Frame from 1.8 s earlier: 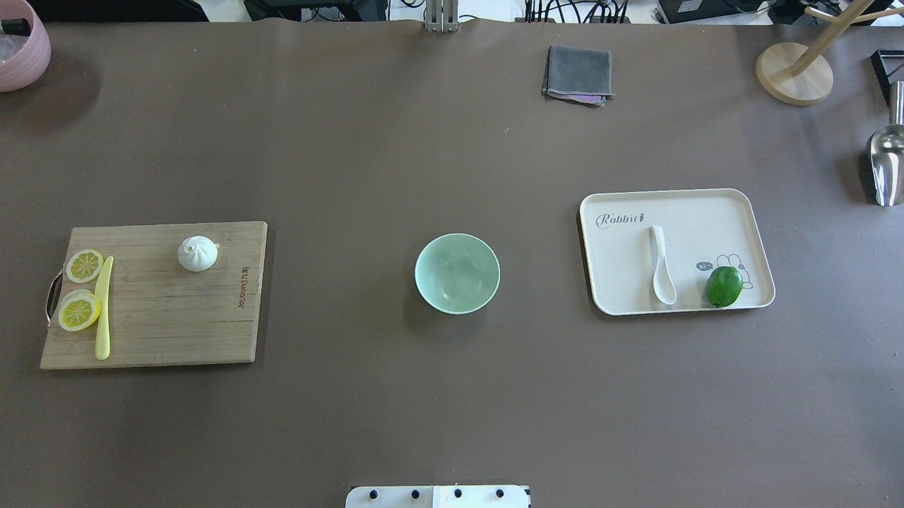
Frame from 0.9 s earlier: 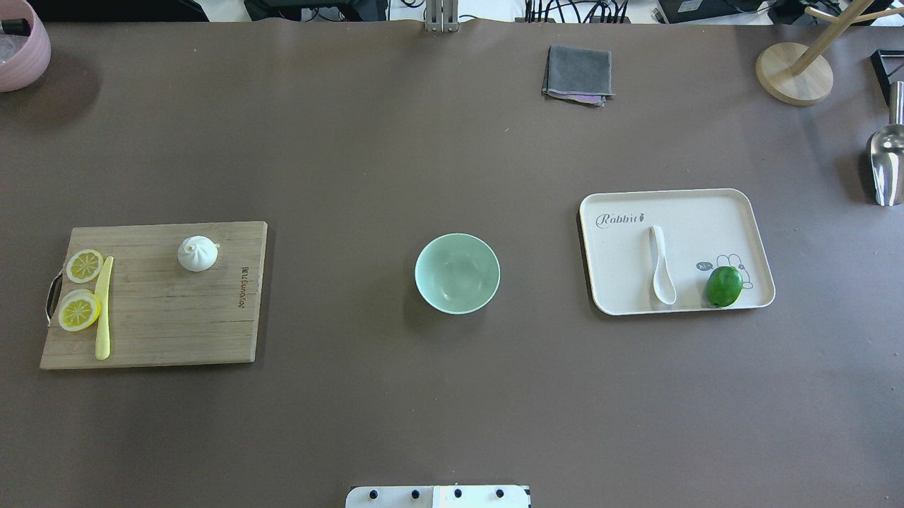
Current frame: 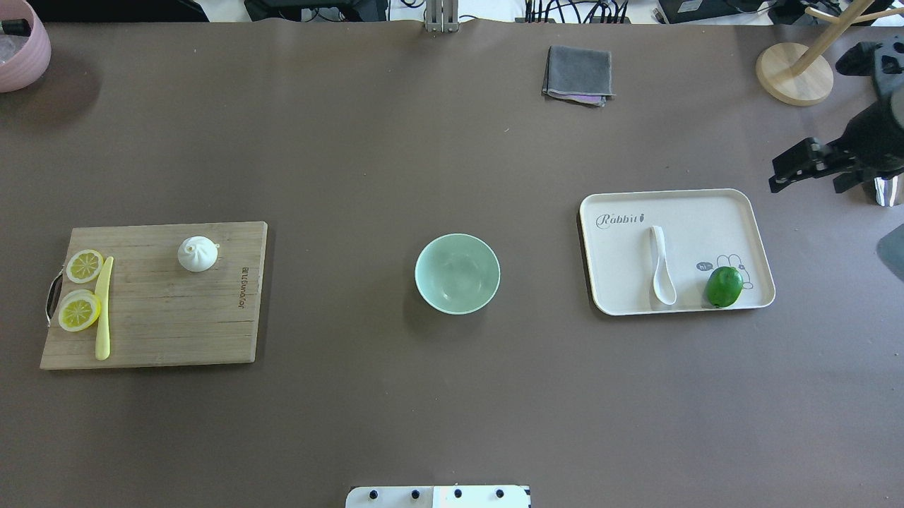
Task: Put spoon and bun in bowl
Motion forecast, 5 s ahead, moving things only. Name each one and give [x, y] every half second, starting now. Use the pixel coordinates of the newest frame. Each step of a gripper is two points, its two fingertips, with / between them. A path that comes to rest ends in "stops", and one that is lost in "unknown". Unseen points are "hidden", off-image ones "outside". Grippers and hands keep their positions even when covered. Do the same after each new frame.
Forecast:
white ceramic spoon: [662, 267] [662, 267] [662, 267] [650, 260] [635, 252] [610, 245] [525, 241] [494, 255] [468, 268] stops
robot's left gripper: outside outside outside outside outside outside outside outside outside outside outside/[15, 214]
robot's right gripper: [777, 186]/[837, 185] [672, 212]/[723, 214] [637, 245]/[686, 246] [644, 259]/[662, 261] [644, 257]/[654, 259] [609, 234]/[619, 237] [522, 228]/[532, 234] [481, 259]/[490, 265] [467, 248]/[490, 264] [488, 209]/[539, 235] [610, 173]/[671, 182]

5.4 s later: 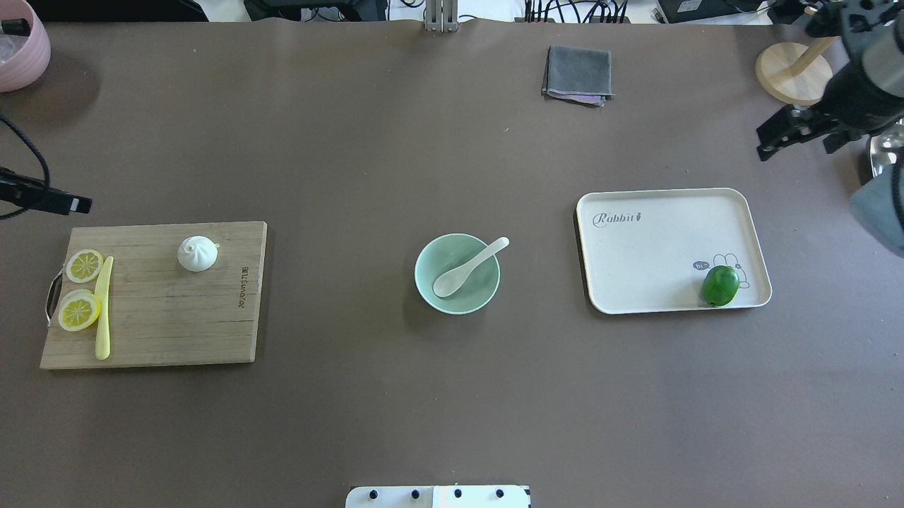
white steamed bun: [198, 254] [198, 254] [200, 252] [207, 247] [214, 242] [282, 238] [396, 250] [443, 270] [442, 280] stops
robot's left gripper: [79, 219]/[118, 234] [156, 232]/[195, 250] [196, 251]/[232, 268] [215, 262]/[237, 272] [227, 258]/[233, 261] [280, 238]/[286, 239] [405, 260]/[410, 260] [461, 263]/[466, 263] [441, 268]/[482, 272] [352, 240]/[400, 251] [157, 197]/[202, 211]
robot's right gripper: [762, 155]/[824, 148] outside outside outside outside outside outside outside outside outside outside

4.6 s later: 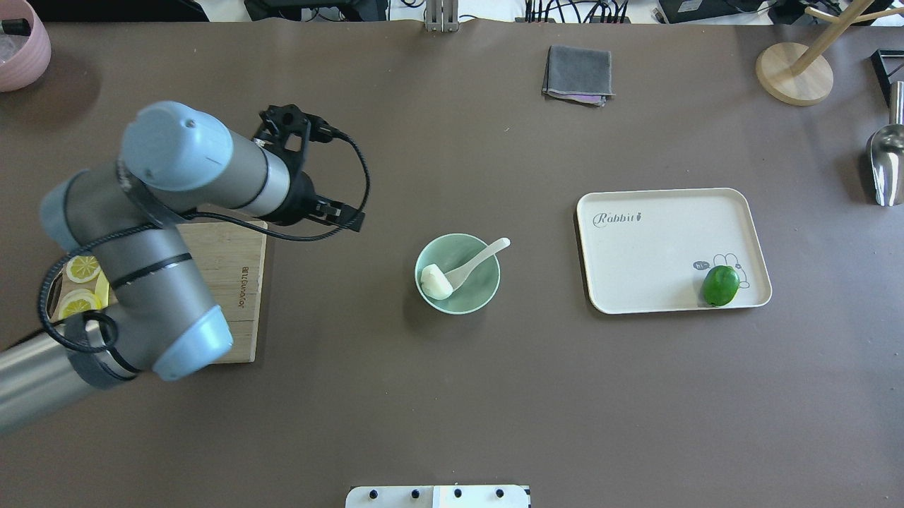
robot's left gripper: [321, 230]/[367, 243] [110, 188]/[154, 204] outside outside outside outside stops

